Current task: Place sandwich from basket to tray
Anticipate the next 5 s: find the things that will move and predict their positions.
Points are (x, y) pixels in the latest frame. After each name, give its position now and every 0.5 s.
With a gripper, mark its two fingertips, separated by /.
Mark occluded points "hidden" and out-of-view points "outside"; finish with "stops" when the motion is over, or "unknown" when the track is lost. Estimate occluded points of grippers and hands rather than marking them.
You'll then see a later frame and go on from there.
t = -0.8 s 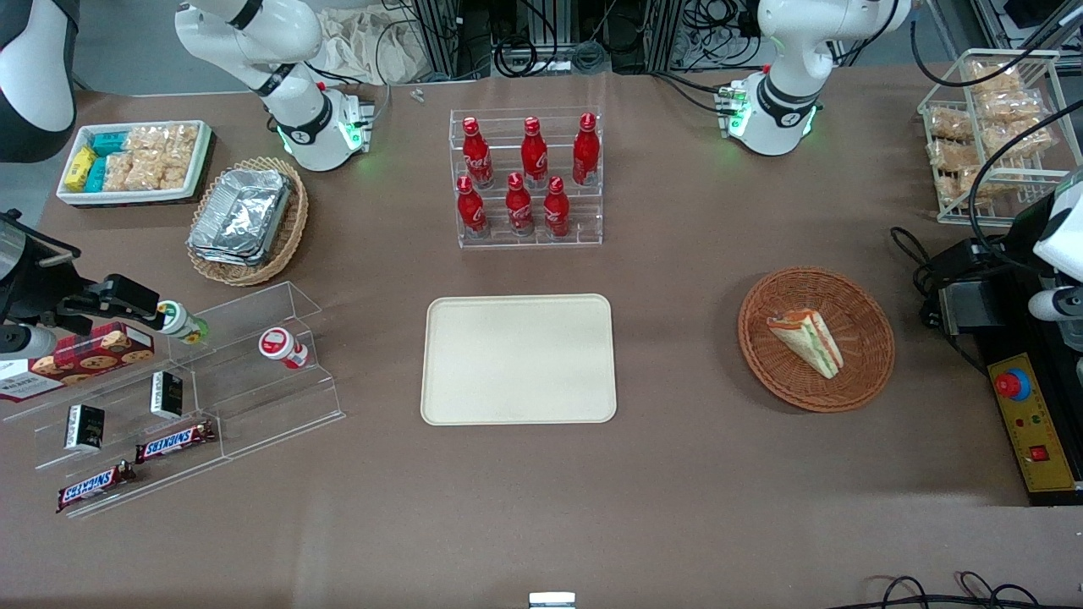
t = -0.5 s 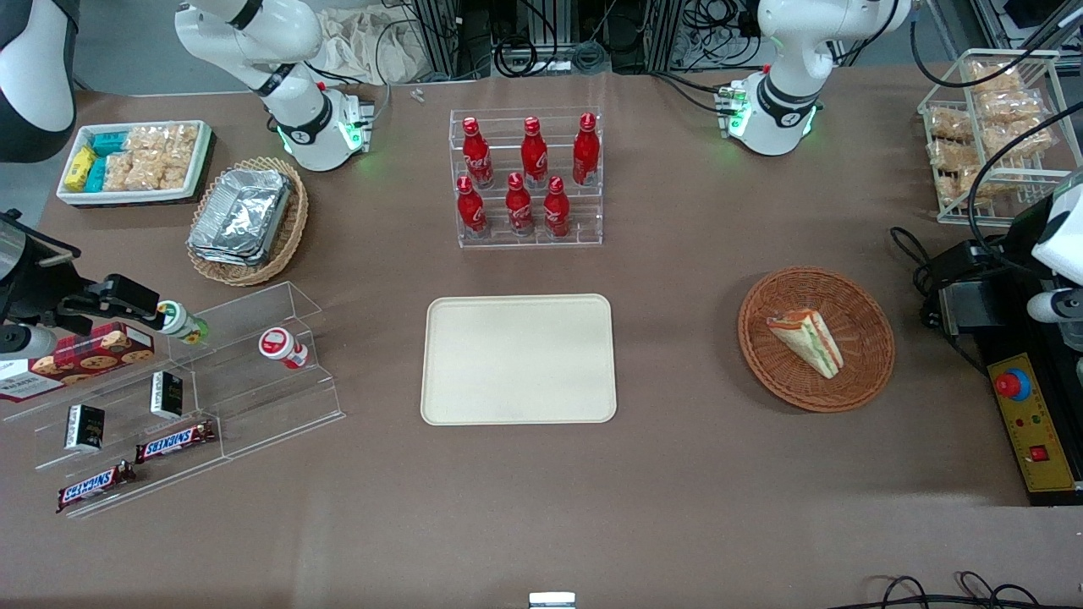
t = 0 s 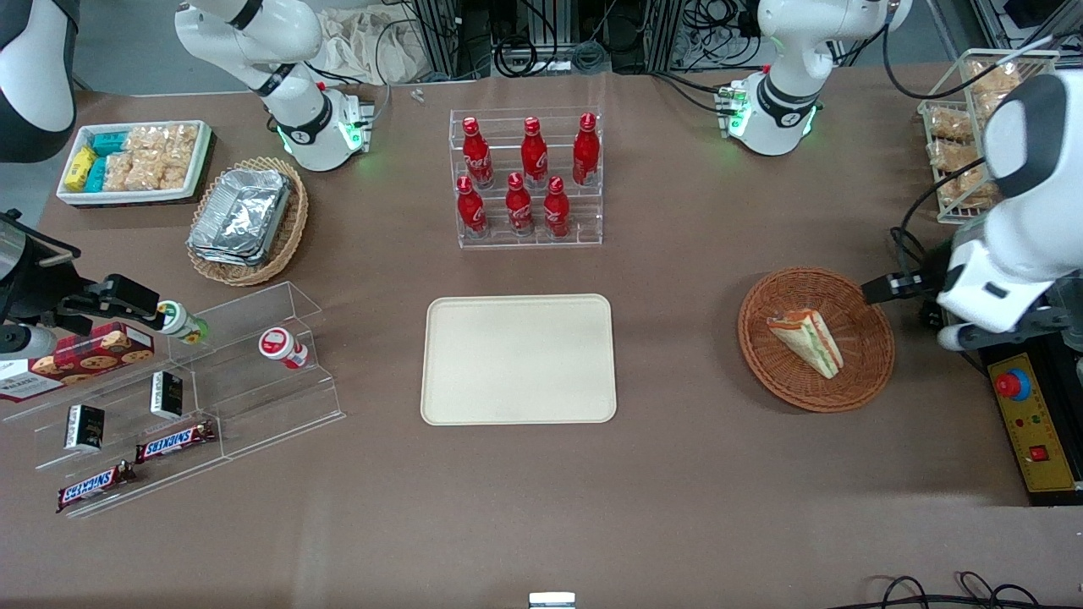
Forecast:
triangular sandwich: (807, 342) (807, 342) (807, 342) (807, 342) (810, 339) (823, 330) (842, 308) (768, 303) (677, 315) (628, 334) (603, 349)
gripper: (871, 300)/(931, 286) (822, 311)/(868, 290) (805, 324)/(842, 298) (795, 344)/(826, 316) (797, 340)/(816, 322) (818, 321)/(826, 313) (849, 298)/(855, 293) (764, 294)/(772, 290) (656, 283)/(665, 281) (596, 318)/(604, 317) (581, 341)/(589, 341)

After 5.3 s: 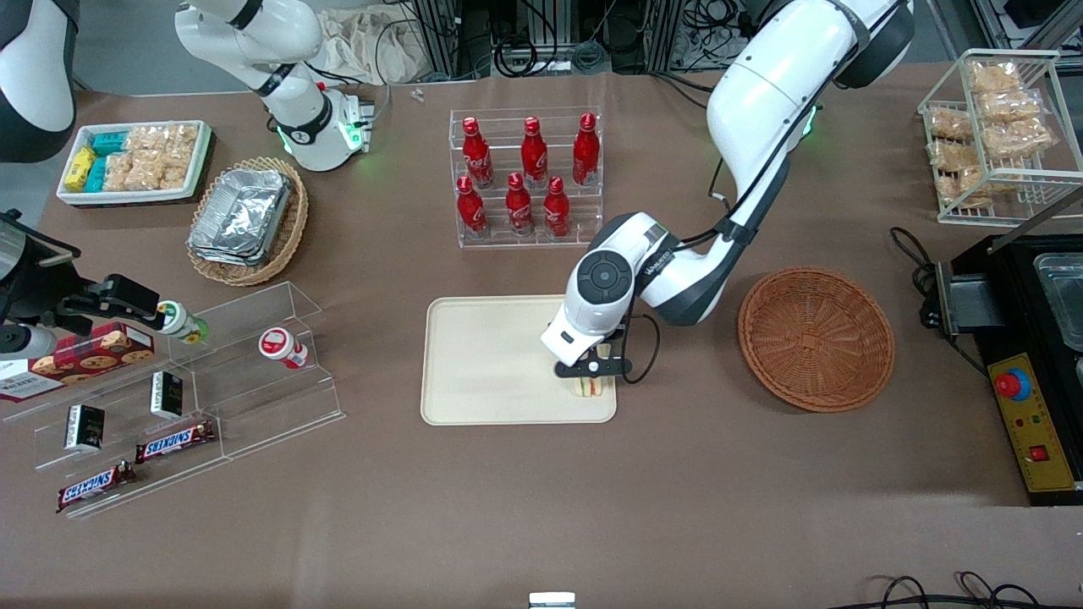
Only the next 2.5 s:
gripper: (576, 343)/(593, 342) (593, 324)/(641, 313) (712, 299)/(769, 294) (843, 277)/(909, 281) (895, 265)/(966, 266) (898, 268)/(969, 268)

